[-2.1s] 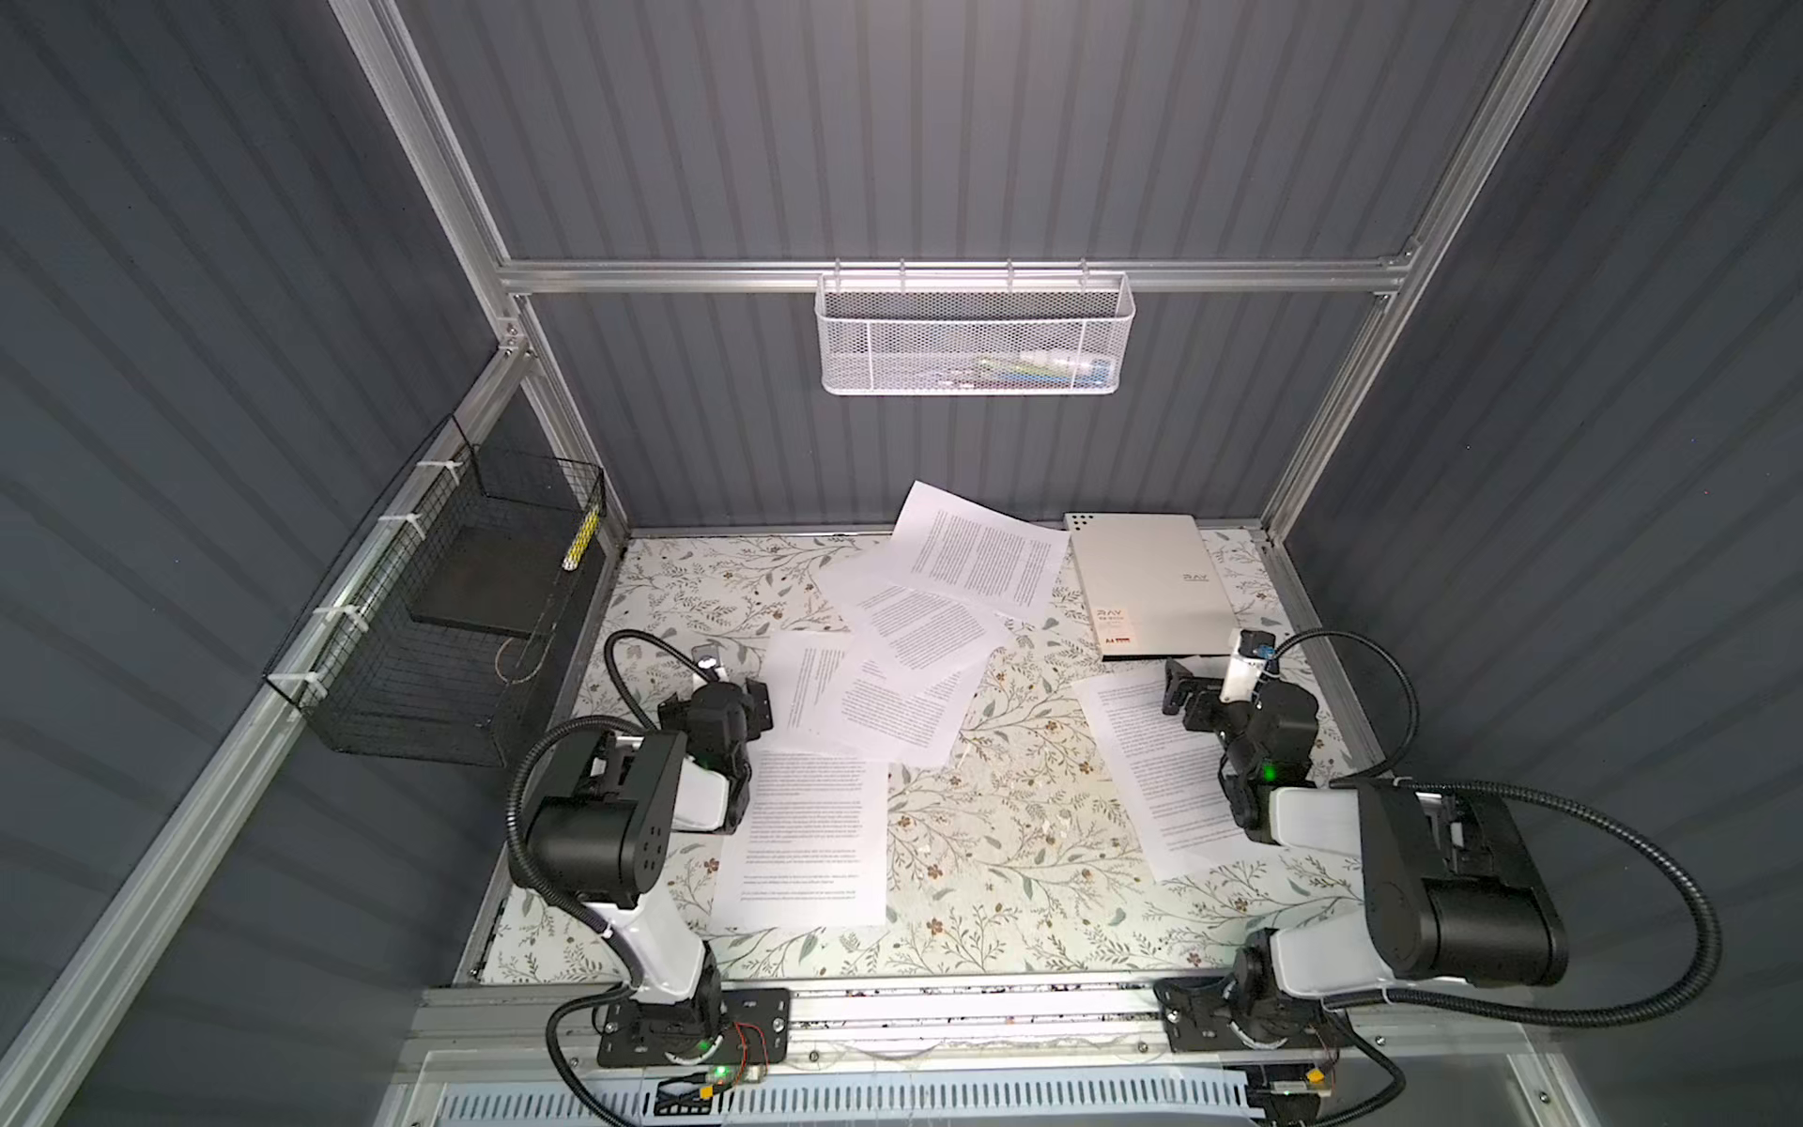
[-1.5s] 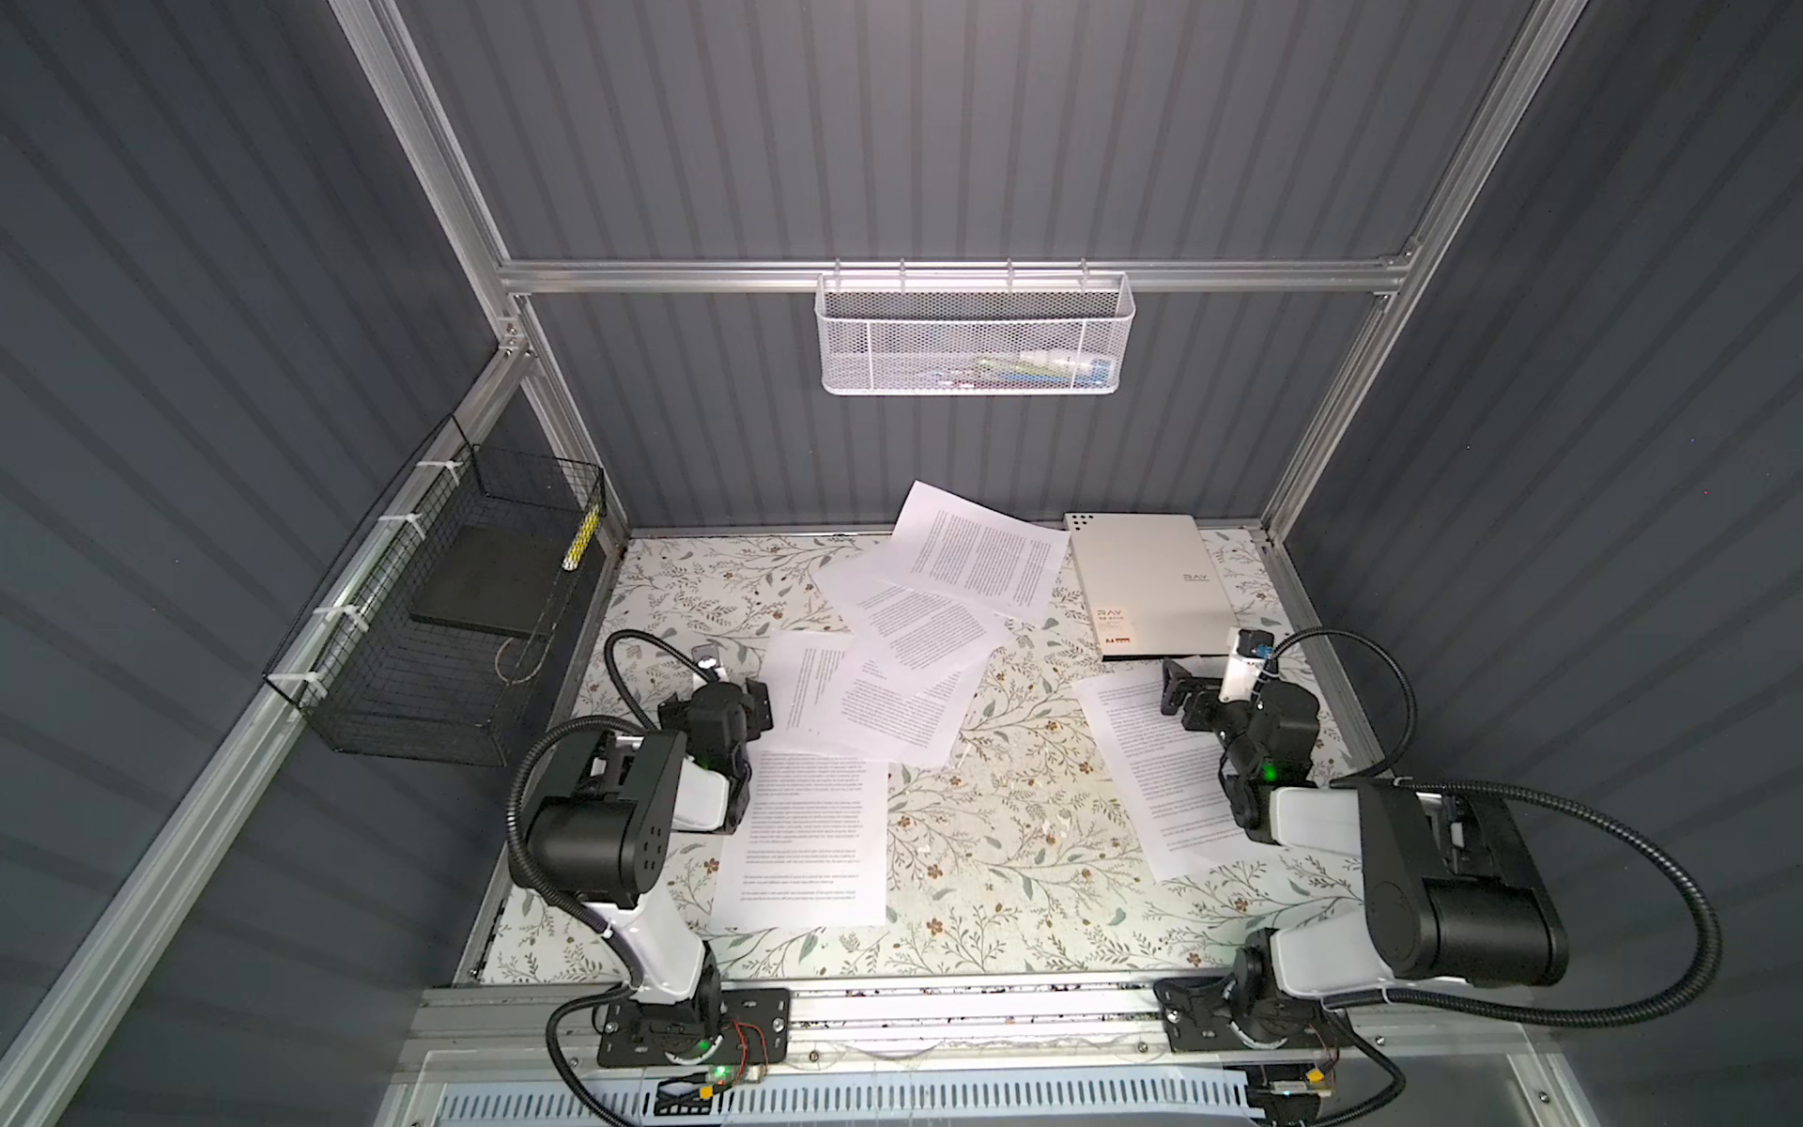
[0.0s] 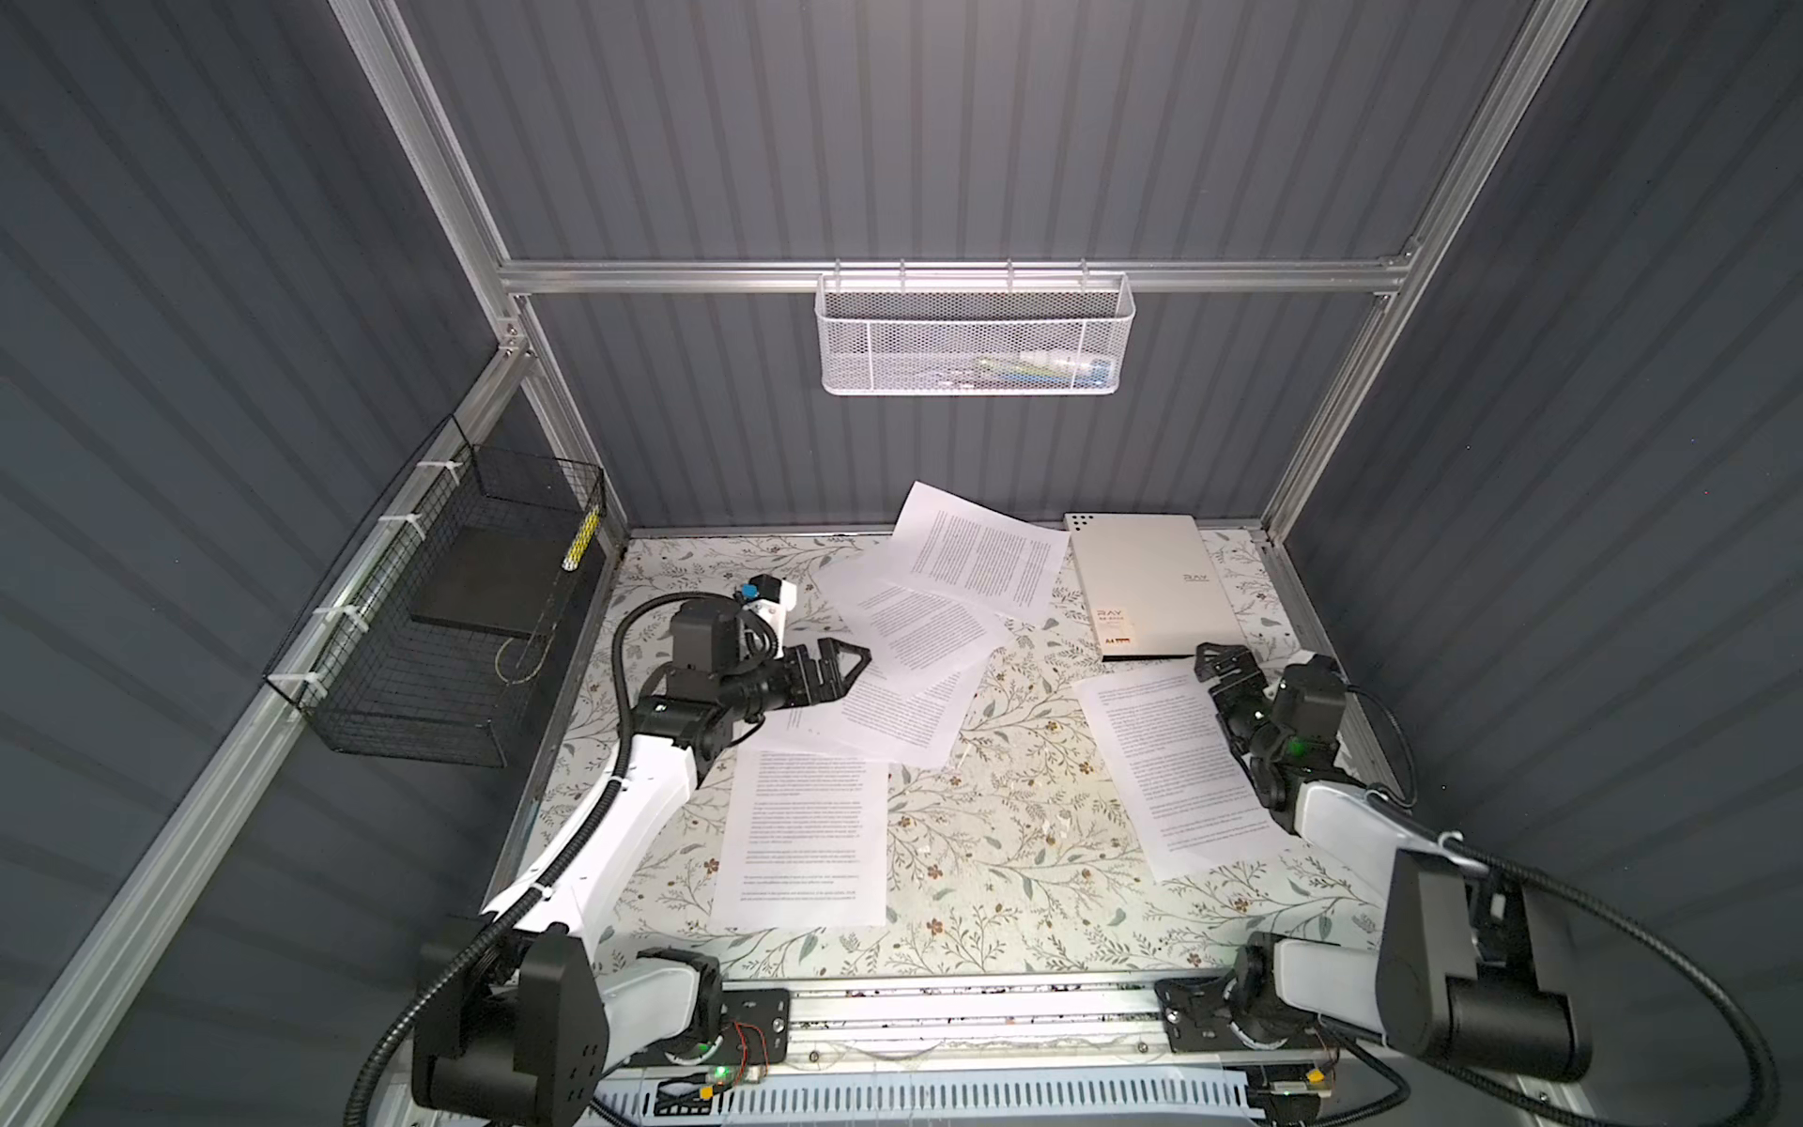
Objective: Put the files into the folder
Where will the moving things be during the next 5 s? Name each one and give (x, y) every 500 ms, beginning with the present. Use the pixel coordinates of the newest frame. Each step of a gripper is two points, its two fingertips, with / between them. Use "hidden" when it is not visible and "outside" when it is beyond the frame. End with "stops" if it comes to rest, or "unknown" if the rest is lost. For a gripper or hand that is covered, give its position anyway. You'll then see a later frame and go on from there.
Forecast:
beige folder with black interior: (1152, 583) (1152, 583) (1152, 583) (1152, 581) (1150, 573) (1155, 562) (1169, 547) (1197, 533) (1197, 532) (1153, 553) (1093, 599)
printed paper sheet: (803, 834) (803, 834) (803, 834) (803, 834) (803, 834) (803, 834) (853, 806) (978, 737) (1057, 702) (1067, 718) (1071, 724)
printed paper sheet: (828, 704) (828, 704) (828, 704) (828, 704) (828, 704) (828, 704) (858, 704) (931, 702) (975, 703) stops
printed paper sheet: (899, 690) (899, 690) (899, 690) (899, 690) (899, 690) (899, 690) (916, 684) (958, 667) (985, 657) stops
robot's left gripper: (819, 664)/(870, 655) (853, 693)/(906, 702) (860, 691)/(912, 703) (862, 694)/(915, 705) (848, 708)/(905, 714) (803, 769)/(869, 755) (830, 804)/(892, 787) (975, 727)/(1033, 726) (1081, 697)/(1137, 699) (980, 714)/(1035, 714) (827, 684)/(887, 663)
robot's right gripper: (1201, 646)/(1225, 698) (1155, 651)/(1155, 689) (1159, 637)/(1154, 665) (1162, 627)/(1157, 643) (1161, 609)/(1157, 622) (1164, 610)/(1164, 612) (1182, 580)/(1181, 581) (1214, 573)/(1214, 575) (1235, 582)/(1234, 583) (1202, 589)/(1204, 590) (1070, 654)/(1074, 654)

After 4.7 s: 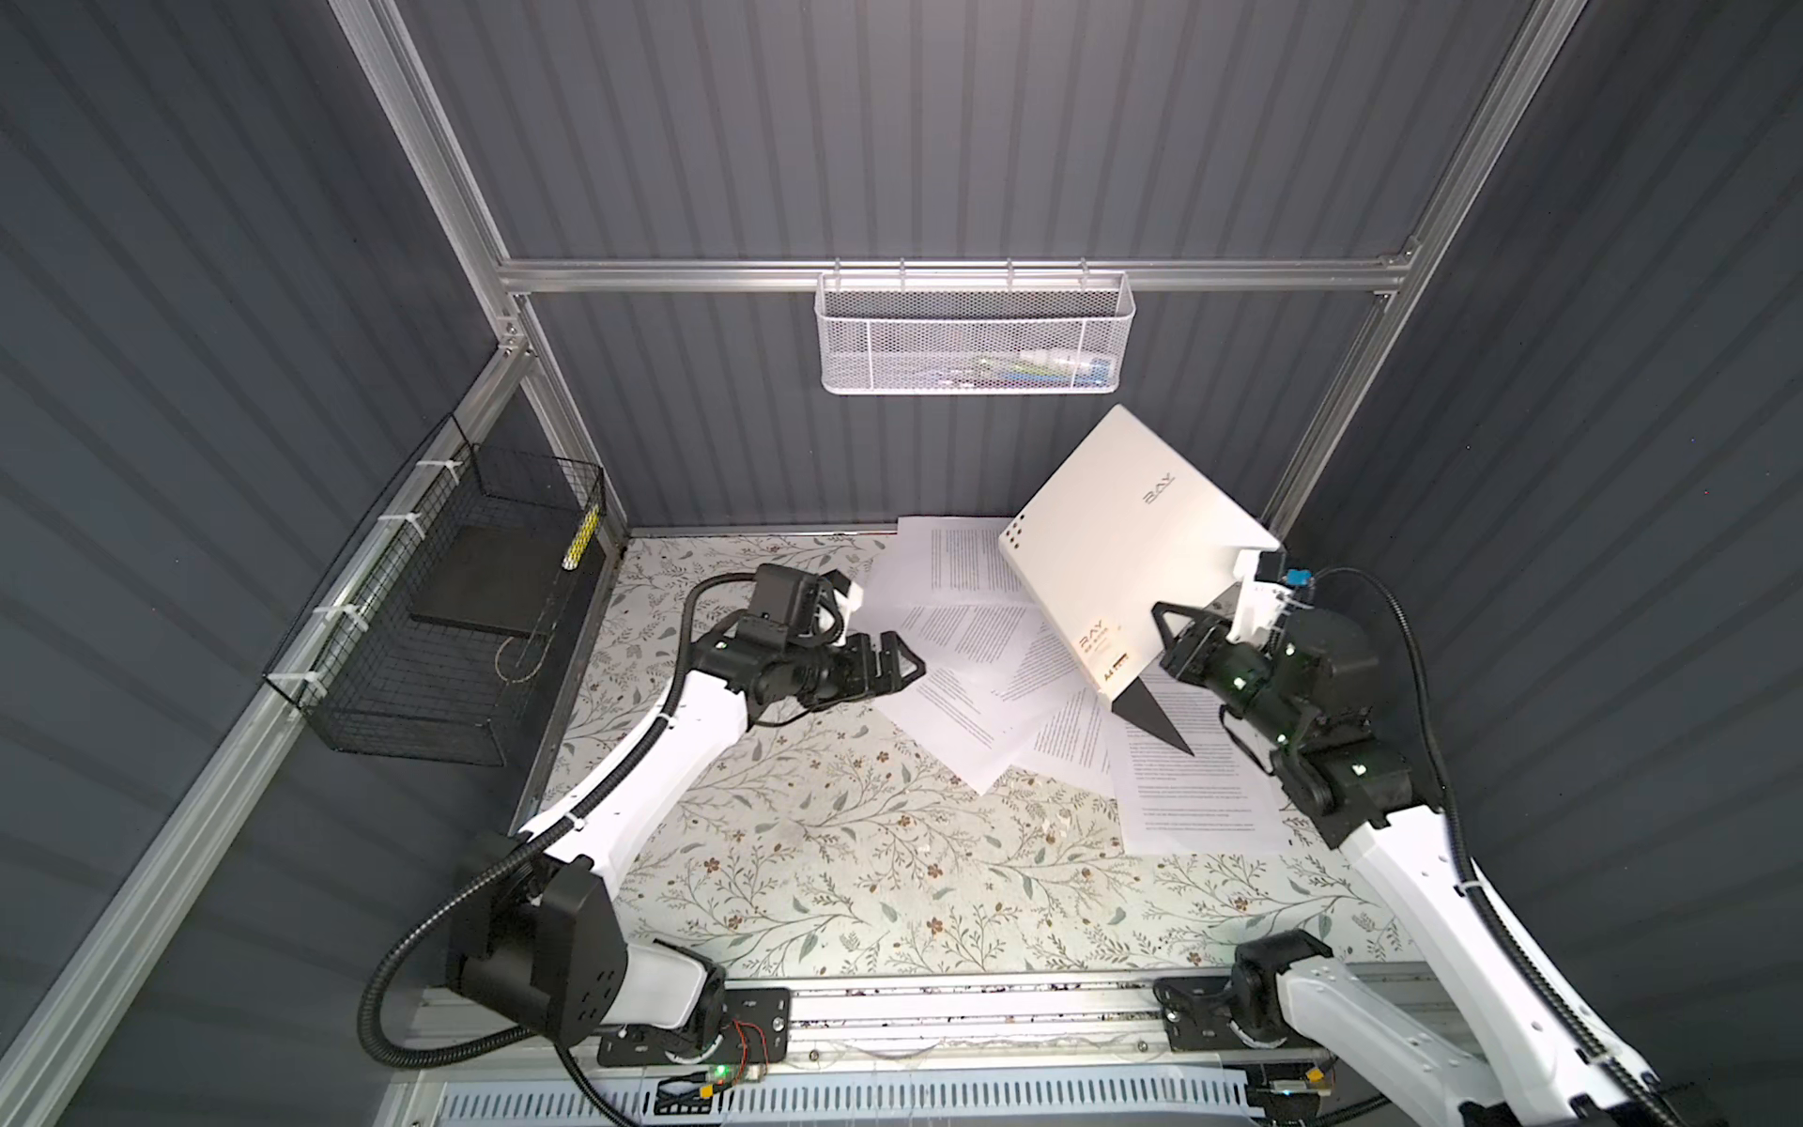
beige folder with black interior: (1135, 561) (1065, 625) (1006, 678) (998, 684) (1020, 698) (1012, 696) (940, 717) (911, 756) (919, 770) (908, 776) (896, 783)
printed paper sheet: (975, 707) (975, 707) (975, 707) (975, 707) hidden hidden (1009, 696) stops
robot's left gripper: (870, 686)/(928, 672) (820, 639)/(881, 617) (863, 632)/(917, 597) (906, 624)/(935, 604) (908, 632)/(909, 631) (911, 651)/(912, 650) (833, 644)/(835, 643) (808, 712)/(809, 711) (796, 716)/(798, 716) (779, 721)/(784, 720) (683, 692)/(768, 680)
robot's right gripper: (1158, 606)/(1159, 607) (1016, 684)/(1019, 683) (966, 721)/(969, 720) (962, 728)/(965, 727) (939, 751)/(964, 734) (922, 777)/(990, 724) (1003, 706)/(1071, 686) (1000, 720)/(1064, 722) (996, 721)/(1059, 730) (976, 722)/(1035, 731) (970, 727)/(1024, 738)

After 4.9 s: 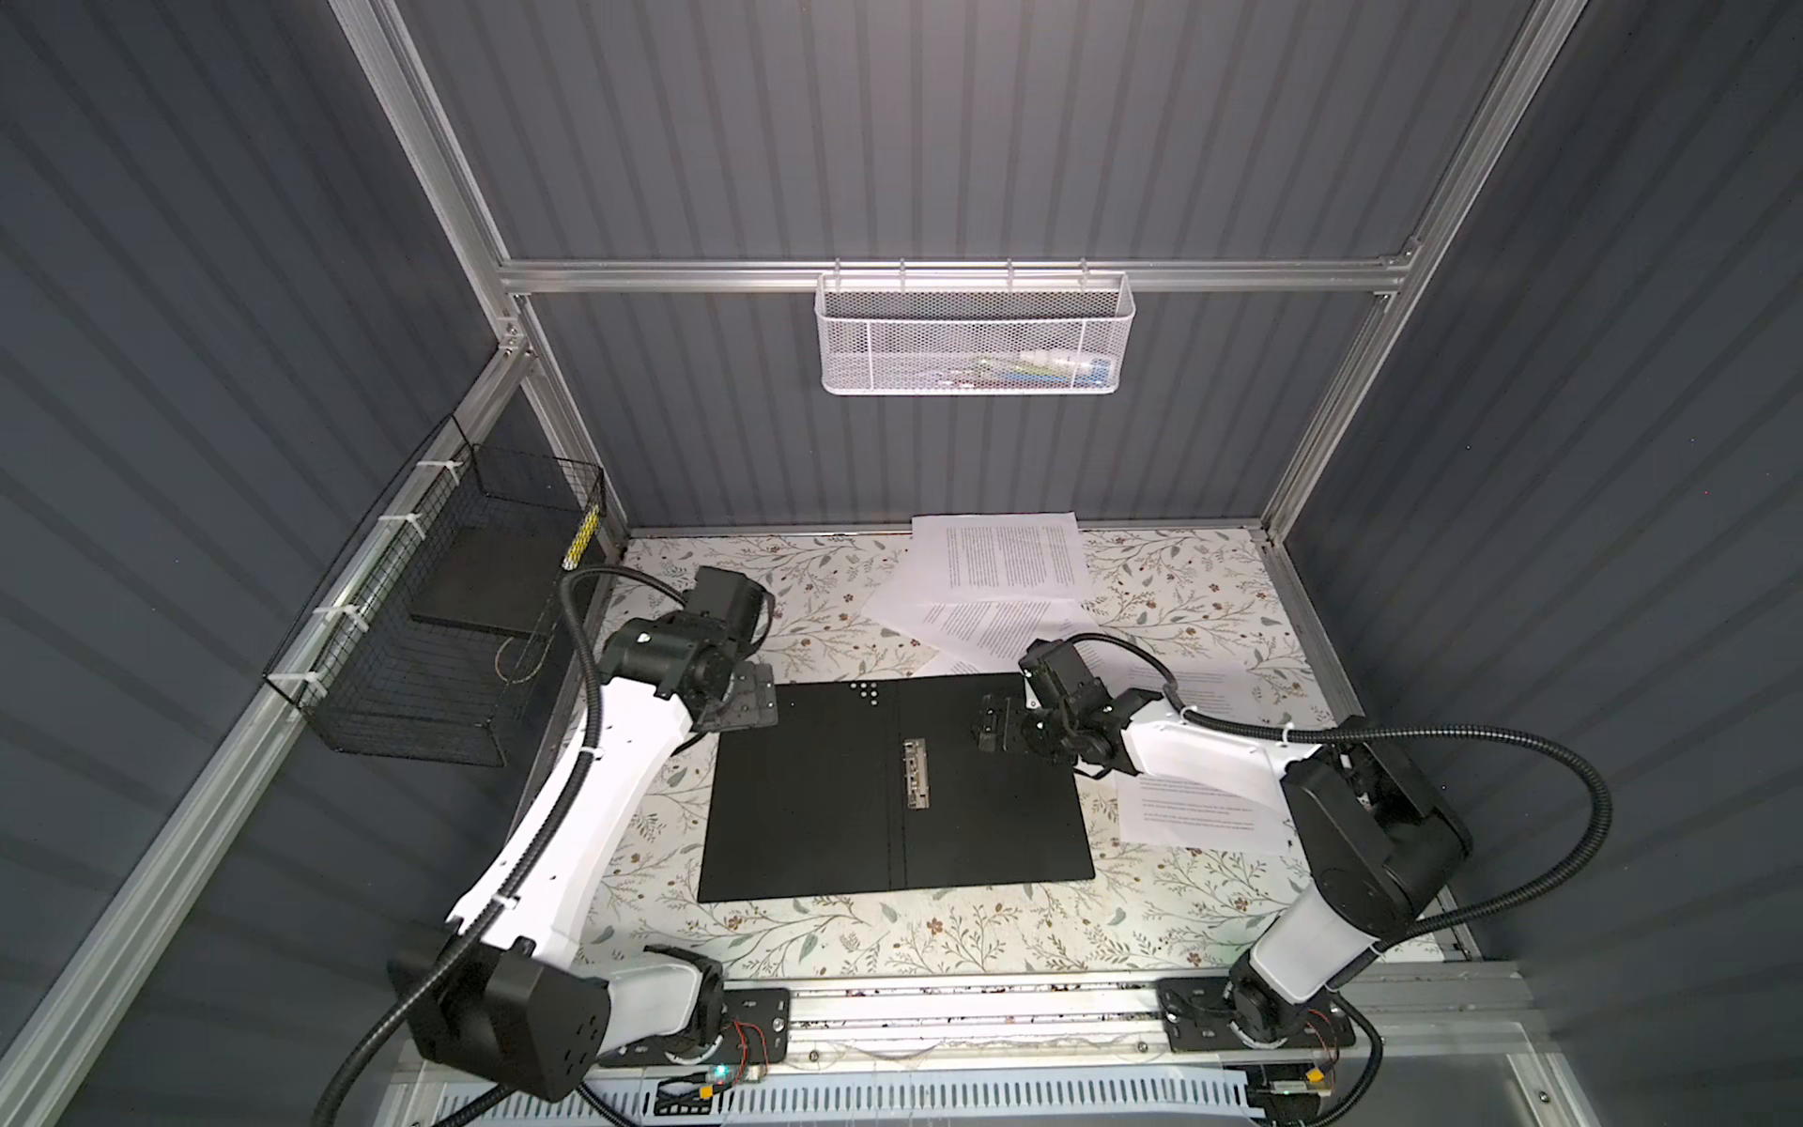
robot's left gripper: (667, 714)/(752, 705) (838, 759)/(892, 734) (853, 811)/(900, 781) (861, 810)/(904, 779) (860, 810)/(904, 779) (860, 811)/(903, 780) (860, 810)/(904, 780) (856, 810)/(901, 779) (854, 814)/(900, 783) (852, 809)/(898, 778) (854, 775)/(907, 758)
robot's right gripper: (971, 727)/(1028, 738) (948, 756)/(979, 764) (913, 800)/(933, 805) (909, 804)/(920, 807) (913, 804)/(918, 806) (915, 804)/(917, 804) (921, 804)/(923, 805) (927, 804)/(929, 804) (930, 799)/(931, 799) (929, 765)/(941, 769) (963, 752)/(1001, 763)

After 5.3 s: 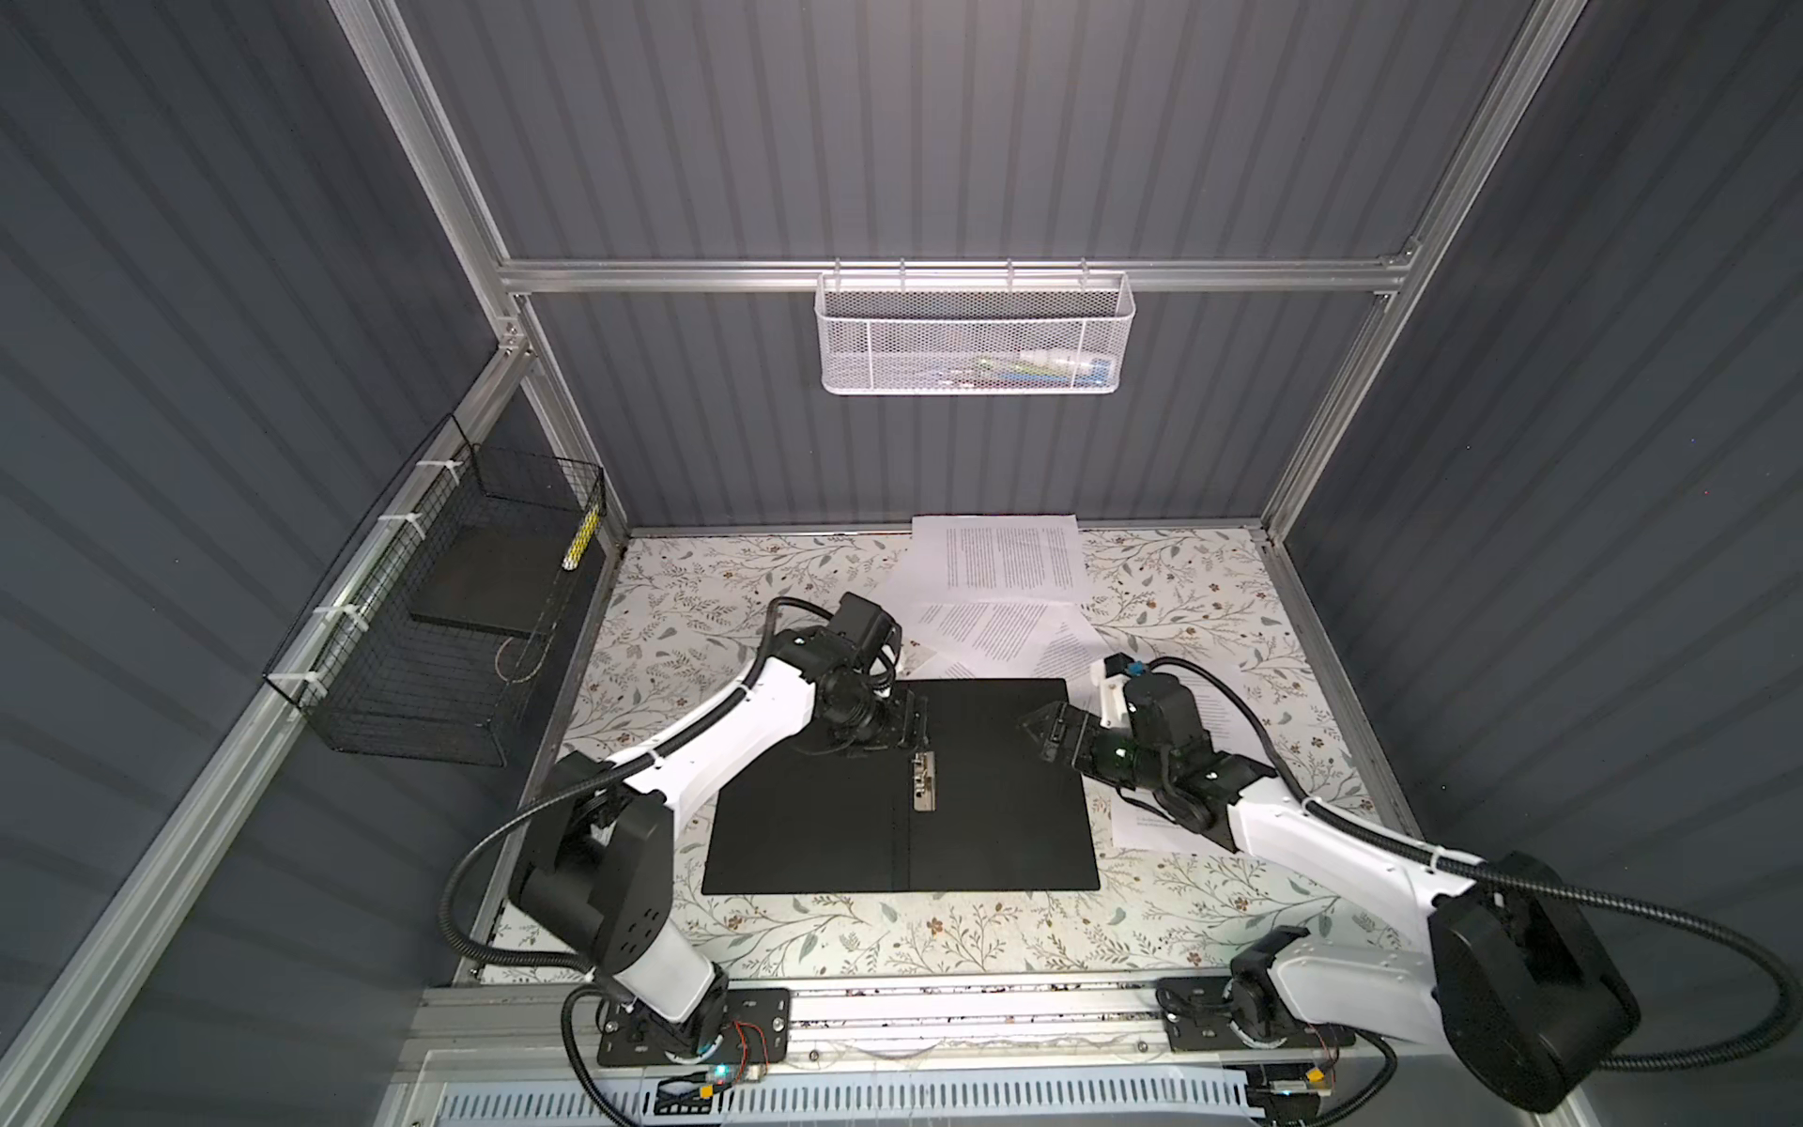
beige folder with black interior: (904, 783) (904, 783) (898, 782) (867, 776) (836, 770) (814, 770) stops
printed paper sheet: (1186, 755) (1186, 755) (1186, 755) (1186, 755) (1186, 755) (1186, 755) (1186, 755) (1186, 755) (1186, 755) (1183, 756) (1151, 768)
robot's left gripper: (885, 750)/(933, 747) (925, 762)/(955, 765) (924, 770)/(944, 772) (923, 765)/(932, 766) (888, 741)/(896, 742) (816, 763)/(823, 764) (827, 764)/(834, 765) (833, 763)/(844, 765) (818, 700)/(889, 706) (921, 694)/(984, 700) (970, 719)/(1030, 722)
robot's right gripper: (1018, 725)/(1065, 745) (1068, 727)/(1112, 754) (1068, 729)/(1109, 757) (1066, 731)/(1106, 761) (1054, 732)/(1092, 763) (1041, 732)/(1080, 763) (1051, 724)/(1092, 757) (1088, 711)/(1131, 746) (1142, 731)/(1188, 779) (1144, 765)/(1189, 822) (1076, 775)/(1119, 831)

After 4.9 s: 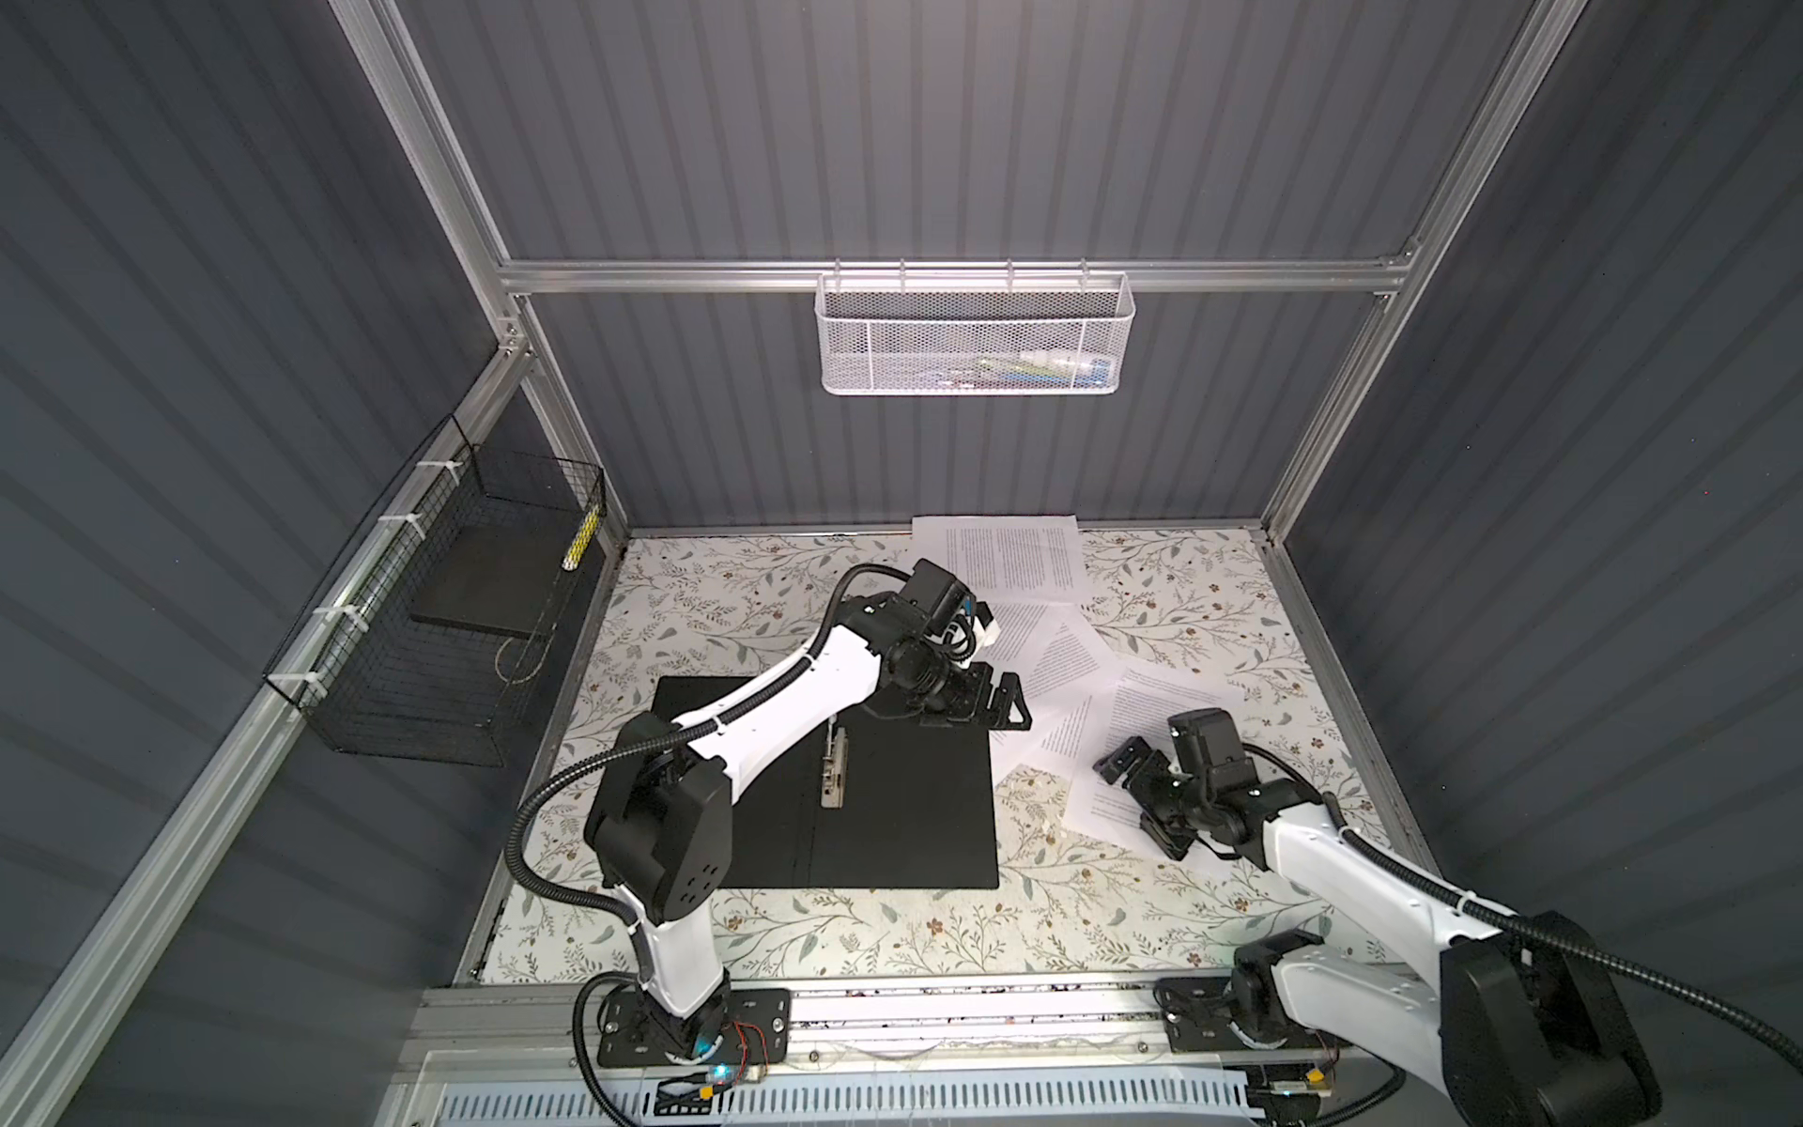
printed paper sheet: (1155, 764) (1142, 781) (1138, 786) (1135, 784) (1131, 775) (1122, 761) (1105, 749) (1099, 740) (1105, 748) (1112, 752) (1120, 752)
robot's left gripper: (967, 720)/(1028, 724) (998, 731)/(1058, 735) (1080, 804)/(1140, 822) (1071, 806)/(1131, 824) (1071, 803)/(1132, 820) (1075, 794)/(1133, 808) (1048, 774)/(1105, 782) stops
robot's right gripper: (1097, 767)/(1141, 822) (1152, 721)/(1185, 781) (1221, 680)/(1262, 736) (1211, 675)/(1252, 729) (1196, 671)/(1232, 724) (1173, 688)/(1200, 742) (1153, 711)/(1176, 763) (1111, 723)/(1138, 759) (1116, 717)/(1149, 751) (1142, 731)/(1164, 764) (1157, 755)/(1168, 772)

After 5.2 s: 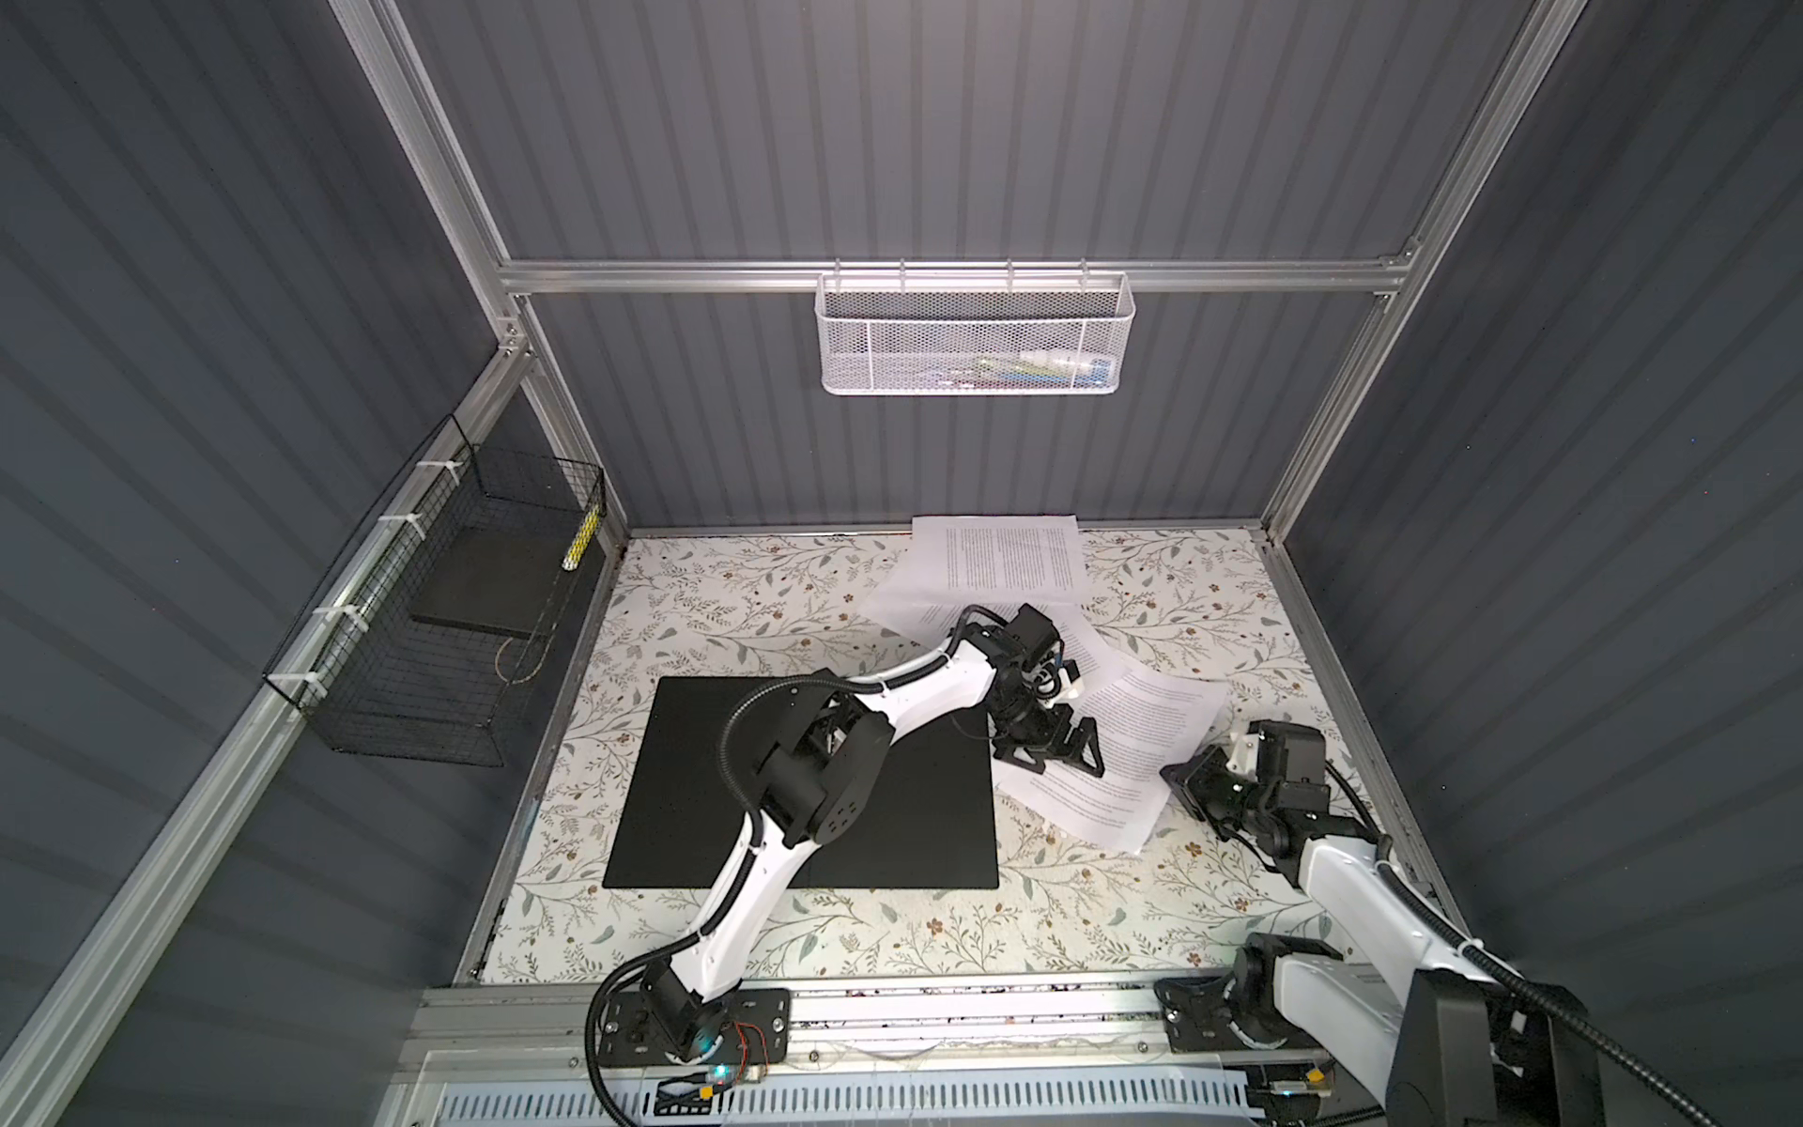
printed paper sheet: (1124, 752) (1148, 739) (1157, 705) (985, 692) (915, 704) (920, 755) (919, 773) stops
robot's left gripper: (1043, 767)/(1098, 770) (1068, 671)/(1119, 671) (875, 697)/(946, 723) (794, 724)/(871, 750) (760, 743)/(841, 761) (769, 747)/(848, 767) stops
robot's right gripper: (1163, 771)/(1164, 773) (1183, 751)/(1184, 752) (1154, 687)/(1156, 688) (956, 652)/(958, 653) (953, 726)/(954, 727) (976, 768)/(977, 769) (979, 774)/(980, 775) (973, 787)/(975, 788) stops

